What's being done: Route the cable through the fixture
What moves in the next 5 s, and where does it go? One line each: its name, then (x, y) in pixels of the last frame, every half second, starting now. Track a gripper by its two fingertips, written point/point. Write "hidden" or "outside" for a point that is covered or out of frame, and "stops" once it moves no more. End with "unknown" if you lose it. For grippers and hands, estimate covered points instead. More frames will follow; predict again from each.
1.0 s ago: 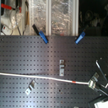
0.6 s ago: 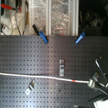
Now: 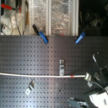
white cable with red band: (51, 77) (50, 77) (49, 77) (49, 76) (49, 75) (51, 72) (53, 72) (53, 72) (53, 73) stops
robot's right gripper: (98, 84)/(99, 84) (95, 74)/(96, 73) (90, 72)/(90, 71) (91, 73)/(91, 73) (92, 74)/(93, 74) (93, 70)/(93, 70) (92, 68)/(93, 68) (91, 66)/(92, 66) (86, 63)/(87, 63) (85, 59)/(86, 59) (85, 59)/(86, 59)

